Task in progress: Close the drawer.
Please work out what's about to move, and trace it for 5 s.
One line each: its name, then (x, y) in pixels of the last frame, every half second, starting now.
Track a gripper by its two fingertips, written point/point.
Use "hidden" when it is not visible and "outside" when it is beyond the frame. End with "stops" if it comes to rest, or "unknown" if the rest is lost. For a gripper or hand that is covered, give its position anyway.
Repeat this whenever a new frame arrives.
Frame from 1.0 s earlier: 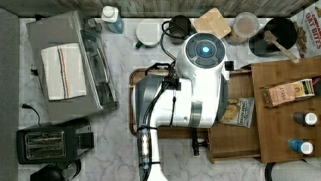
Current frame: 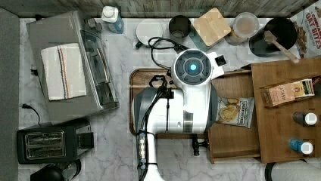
wooden drawer with black handle: (231, 116) (231, 116) (231, 116) (231, 116) (231, 116) (231, 116) (234, 116) (245, 115) (259, 114) (275, 112) (279, 112)
bag of potato chips: (232, 111) (232, 111) (232, 111) (232, 111) (232, 111) (233, 111) (235, 111) (246, 110) hidden hidden hidden
gripper: (188, 81)/(184, 80) (177, 93)/(172, 93) (174, 100)/(170, 100) (170, 118)/(166, 118) (177, 117)/(173, 118) (185, 120)/(181, 121) (189, 117)/(186, 118) (203, 114)/(199, 115) (217, 113)/(213, 113) (235, 109)/(231, 110) (236, 109)/(232, 109)

